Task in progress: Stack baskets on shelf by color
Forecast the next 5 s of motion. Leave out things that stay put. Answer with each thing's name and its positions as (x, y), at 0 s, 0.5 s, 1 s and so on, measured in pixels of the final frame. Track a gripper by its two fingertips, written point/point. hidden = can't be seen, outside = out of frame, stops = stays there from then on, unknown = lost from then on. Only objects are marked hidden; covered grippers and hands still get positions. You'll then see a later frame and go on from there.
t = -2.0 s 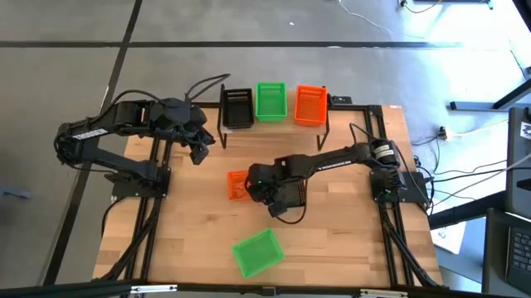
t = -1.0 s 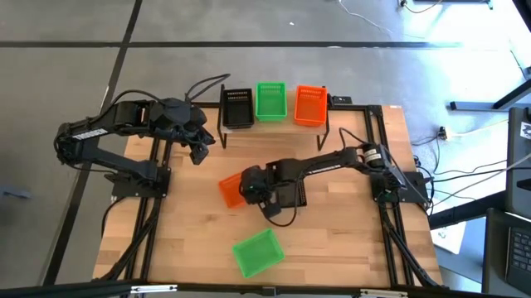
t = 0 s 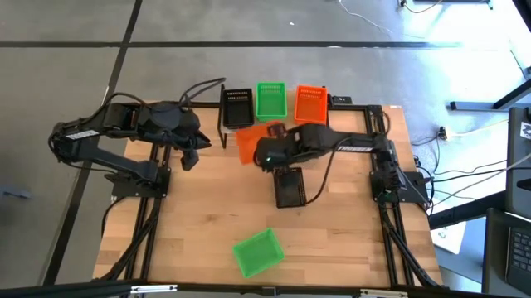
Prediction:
orange plastic basket: (261, 142) (297, 96) (323, 86) (321, 91) (317, 95) (316, 97) (314, 100) (312, 104) stops
robot's left gripper: (211, 142)/(211, 145) (214, 135)/(215, 138) (225, 119)/(225, 123) (222, 102)/(222, 106) stops
robot's right gripper: (273, 157)/(273, 157) (301, 112)/(301, 112) (314, 96)/(314, 96) (305, 98)/(305, 98) (305, 96)/(305, 96) (302, 100)/(302, 100) (301, 99)/(304, 99) (289, 90)/(293, 90) (296, 90)/(296, 90) (302, 90)/(302, 90) (298, 94)/(298, 94)

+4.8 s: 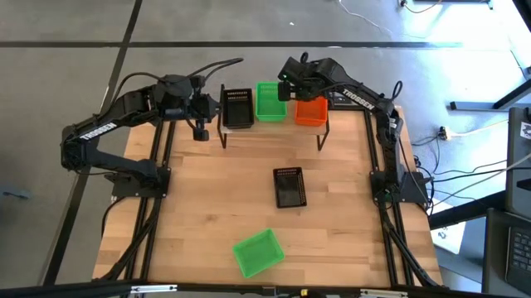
black plastic basket: (290, 187) (290, 187) (290, 187) (290, 187) (290, 187) (289, 187) (288, 188) (274, 172) (260, 156) (249, 126) (244, 100)
robot's left gripper: (223, 104)/(223, 108) (218, 103)/(219, 107) (212, 96)/(213, 100) (212, 97)/(213, 100) (212, 97)/(213, 100) (215, 119)/(215, 122) (214, 119)/(214, 122) (214, 118)/(214, 122) (212, 115)/(212, 119) (203, 114)/(203, 118) (201, 114)/(201, 117)
robot's right gripper: (302, 95)/(302, 95) (288, 104)/(288, 104) (286, 158)/(286, 158) (292, 186)/(292, 186) (297, 188)/(299, 187) (301, 180)/(307, 177) (298, 184)/(303, 182) (293, 188)/(294, 187) (273, 174)/(273, 174) (260, 118)/(260, 118) (254, 96)/(254, 96)

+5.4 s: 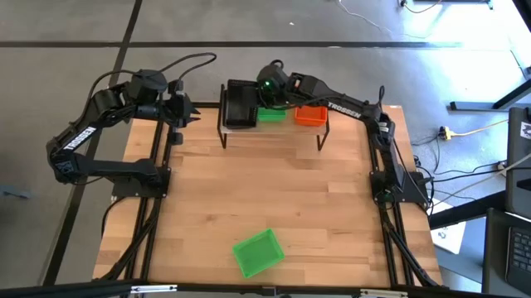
robot's left gripper: (201, 113)/(201, 117) (201, 113)/(201, 117) (199, 110)/(199, 114) (199, 110)/(199, 114) (199, 110)/(199, 114) (199, 110)/(199, 114) (199, 110)/(199, 114) (202, 119)/(202, 122) (206, 137)/(206, 141) (200, 148)/(198, 152) (198, 152)/(196, 155)
robot's right gripper: (253, 100)/(254, 100) (251, 98)/(252, 98) (250, 97)/(252, 97) (248, 94)/(251, 95) (248, 95)/(250, 95) (248, 93)/(253, 94) (243, 95)/(246, 92) (263, 145)/(262, 140) (273, 171)/(269, 166) (265, 211)/(262, 206) (262, 229)/(259, 224)

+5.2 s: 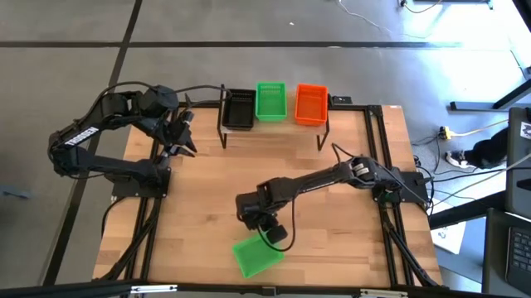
green plastic basket: (258, 252) (258, 252) (257, 251) (258, 245) (251, 202) (270, 89) (272, 85) (272, 86) (271, 93) (270, 98) (270, 99)
robot's left gripper: (197, 152)/(196, 155) (197, 152)/(195, 156) (197, 152)/(195, 156) (197, 153)/(195, 156) (194, 152)/(192, 155) (199, 147)/(198, 151) (211, 119)/(211, 123) stops
robot's right gripper: (263, 230)/(260, 226) (262, 234)/(260, 230) (259, 238)/(258, 235) (262, 231)/(262, 231) (260, 192)/(260, 192) (282, 103)/(282, 103) (282, 95)/(282, 95) (285, 102)/(285, 102) (283, 104)/(284, 104) (283, 104)/(285, 104) (285, 100)/(287, 100)

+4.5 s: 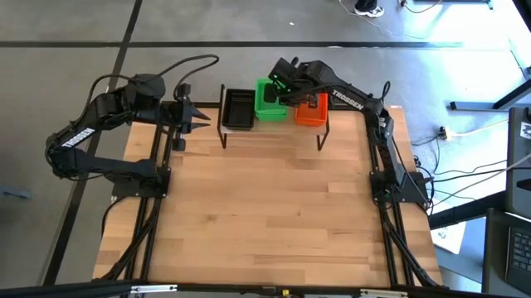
robot's left gripper: (211, 119)/(210, 123) (210, 118)/(210, 122) (198, 109)/(199, 112) (166, 115)/(166, 115) (144, 128)/(144, 128) (153, 131)/(153, 131) (161, 128)/(161, 128) (182, 128)/(182, 128) (202, 137)/(202, 137) (208, 144)/(208, 144) (208, 145)/(208, 145)
robot's right gripper: (283, 104)/(285, 104) (285, 100)/(287, 100) (287, 98)/(289, 97) (310, 100)/(310, 100) (324, 111)/(324, 111) (346, 126)/(346, 126) (372, 137)/(372, 137) (363, 145)/(363, 145) (345, 148)/(345, 148) (339, 155)/(339, 155) (338, 158)/(338, 158)

